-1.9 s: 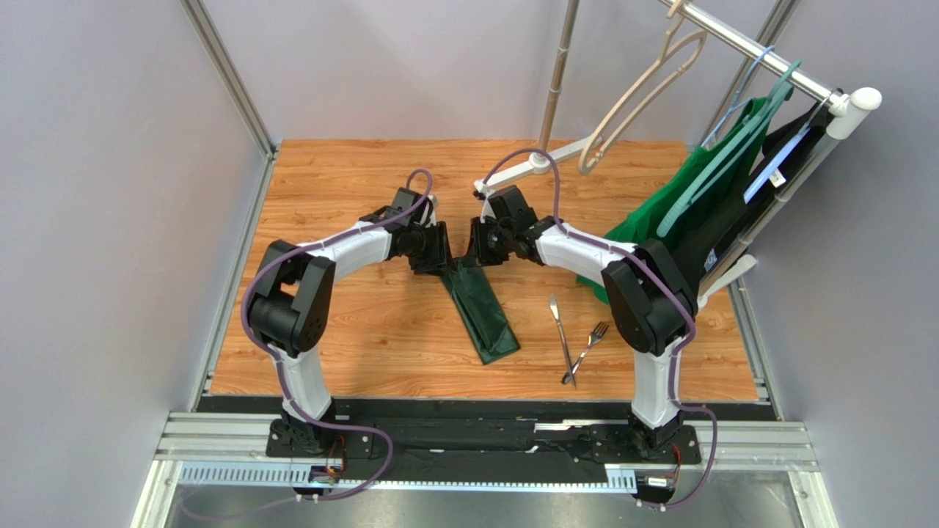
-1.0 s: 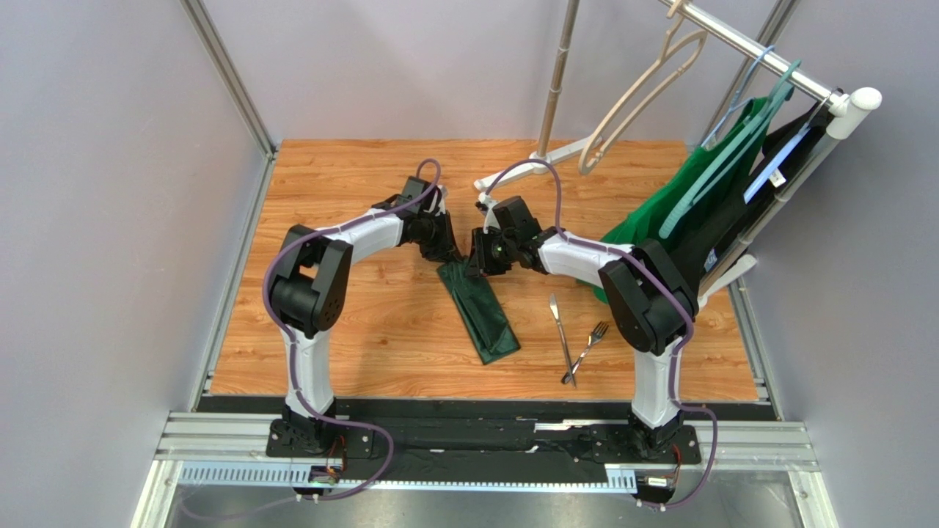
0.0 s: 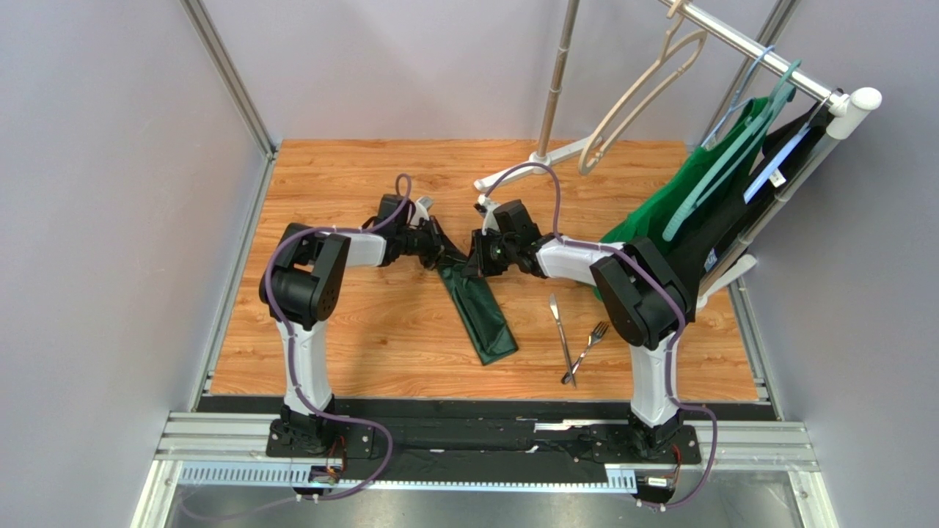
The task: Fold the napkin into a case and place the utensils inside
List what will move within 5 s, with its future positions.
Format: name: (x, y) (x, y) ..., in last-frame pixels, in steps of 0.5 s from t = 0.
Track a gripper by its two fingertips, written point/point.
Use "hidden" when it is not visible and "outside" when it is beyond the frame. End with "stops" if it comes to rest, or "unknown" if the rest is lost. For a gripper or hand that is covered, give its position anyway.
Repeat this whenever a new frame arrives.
robot's left gripper: (470, 261)/(470, 261) (465, 269)/(470, 264) (462, 270)/(468, 265) (461, 271)/(467, 266) (455, 265)/(463, 259) (454, 269)/(462, 263) (451, 273)/(461, 266) (447, 277)/(462, 265) (450, 270)/(463, 257) (450, 277)/(459, 268) (455, 273)/(455, 273)
robot's right gripper: (463, 273)/(464, 273) (465, 277)/(468, 276) (464, 277)/(469, 277) (466, 279)/(467, 279) (467, 276)/(467, 276) (464, 275)/(464, 275) (458, 278)/(458, 278) (457, 277)/(457, 277) (456, 289)/(456, 289) (450, 287)/(450, 287) (445, 290)/(450, 289)

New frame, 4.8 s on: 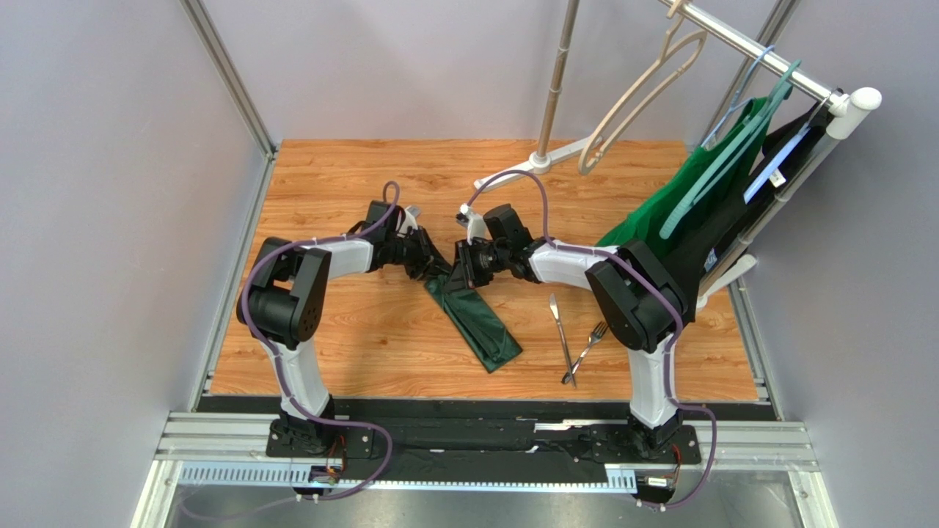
dark green napkin: (474, 318) (474, 320) (475, 320) (474, 320) (472, 320) (469, 321) (464, 324) (462, 321) (461, 320) (459, 323) (461, 332)

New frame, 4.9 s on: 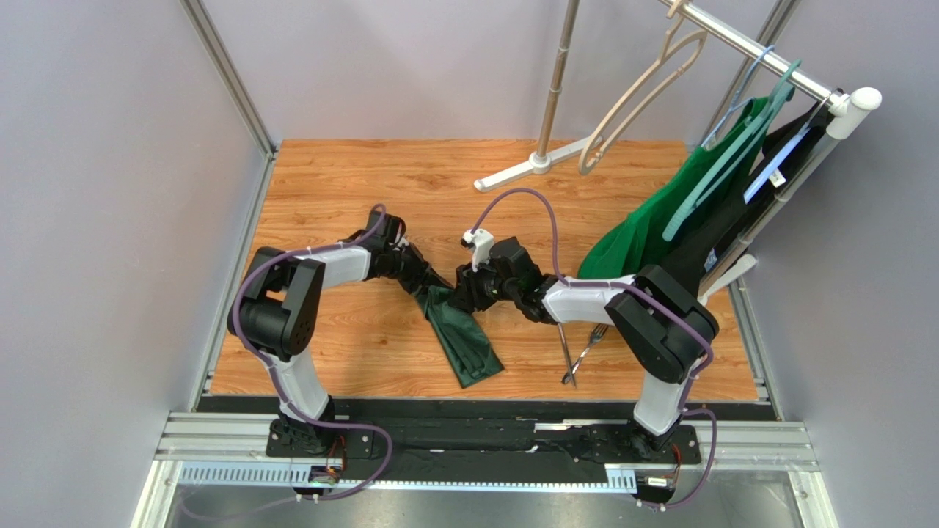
robot's left gripper: (452, 287)/(452, 287) (449, 276)/(449, 276) (452, 286)/(452, 286) (440, 287)/(451, 277) (425, 289)/(437, 285) (431, 286)/(431, 286) (437, 280)/(437, 280) (440, 274)/(440, 274) (439, 280)/(439, 280) (415, 289)/(432, 275) (422, 293)/(422, 293)
robot's right gripper: (449, 301)/(458, 295) (441, 302)/(452, 292) (444, 291)/(450, 289) (448, 305)/(448, 305) (446, 303)/(446, 303) (445, 304)/(449, 302) (432, 301)/(448, 285) (434, 297)/(445, 288) (440, 297)/(444, 294) stops

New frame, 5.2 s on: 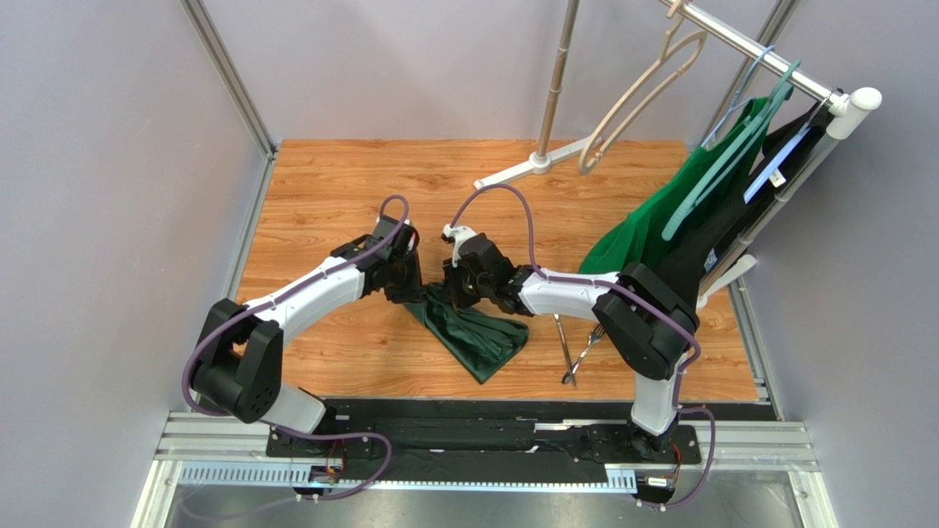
dark green napkin: (468, 331) (469, 333) (471, 334) (465, 339) (459, 344) (465, 354) stops
robot's left gripper: (422, 299)/(425, 299) (415, 304)/(427, 303) (423, 304)/(426, 304) (437, 302)/(437, 302) (430, 307)/(430, 307) (436, 311)/(436, 311) (441, 310)/(441, 310) (437, 307)/(437, 307) (436, 317)/(436, 317) stops
robot's right gripper: (442, 298)/(442, 298) (443, 302)/(443, 302) (442, 303)/(442, 303) (436, 309)/(436, 309) (428, 318)/(428, 318) (427, 322)/(434, 321) (430, 321)/(439, 323) (421, 322)/(432, 320) (428, 325)/(444, 322) (433, 323)/(450, 320) (423, 328)/(439, 322)

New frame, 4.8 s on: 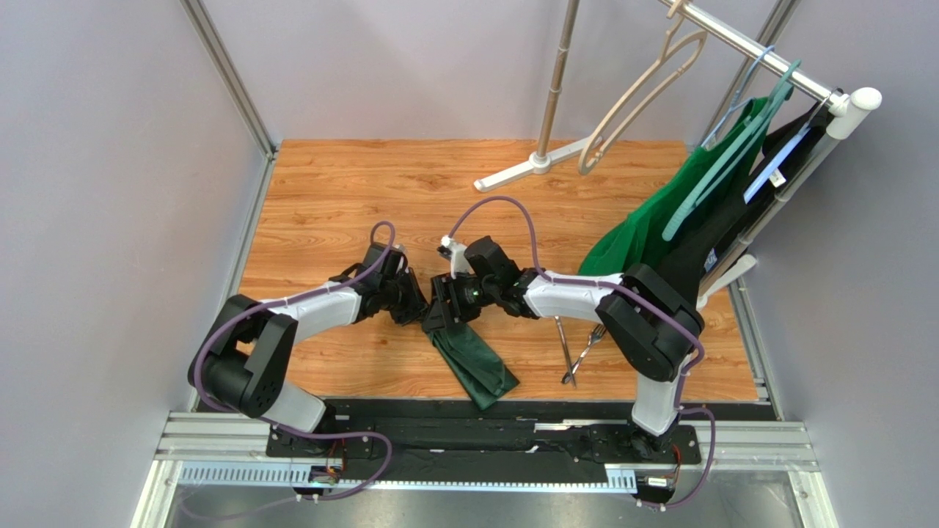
dark green napkin: (469, 355) (469, 355) (469, 355) (469, 356) (467, 358) (463, 351) (460, 347) (456, 343) (456, 342) (453, 340) (448, 337)
robot's left gripper: (437, 317)/(437, 317) (436, 318)/(436, 318) (436, 317)/(436, 317) (436, 317)/(436, 317) (435, 321)/(435, 321) (439, 318)/(439, 318) (436, 318)/(436, 318) (425, 304)/(425, 304) (420, 303)/(420, 303) (424, 306)/(424, 306) (410, 295)/(417, 291)
robot's right gripper: (424, 327)/(440, 321) (441, 326)/(450, 324) (443, 316)/(447, 316) (446, 321)/(446, 321) (433, 327)/(433, 327) (433, 320)/(433, 320) (426, 318)/(426, 318) (425, 315)/(425, 315) (425, 311)/(425, 311) (416, 314)/(416, 314) (417, 307)/(417, 307)

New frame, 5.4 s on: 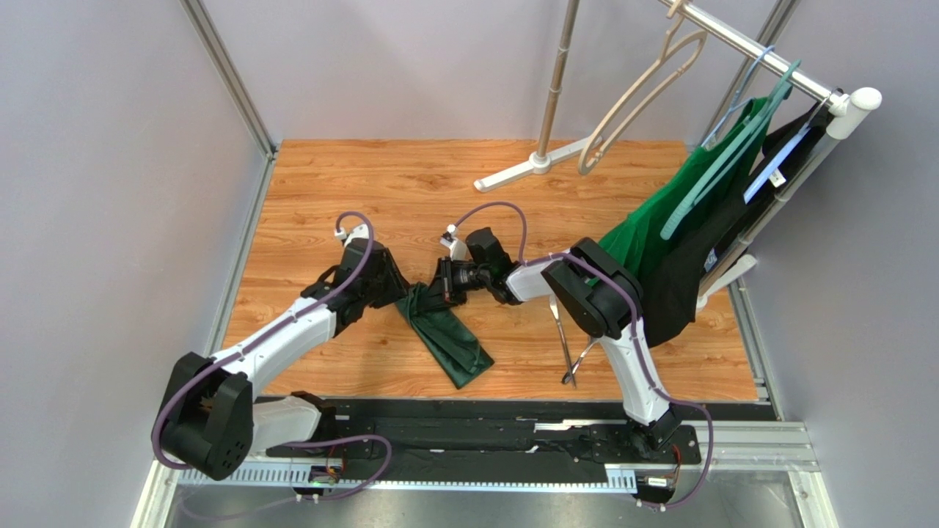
robot's left gripper: (397, 290)/(408, 286) (402, 304)/(412, 300) (407, 302)/(408, 301) (407, 299)/(407, 299) (406, 298)/(406, 298) (406, 298)/(406, 298) (406, 299)/(406, 299) (400, 297)/(409, 294) (377, 285)/(395, 277) (378, 305)/(384, 302) (381, 300)/(391, 295)
robot's right gripper: (418, 305)/(418, 305) (418, 303)/(418, 303) (415, 300)/(415, 300) (420, 300)/(420, 300) (424, 305)/(424, 305) (406, 306)/(406, 306) (401, 300)/(401, 300) (397, 286)/(397, 286) stops

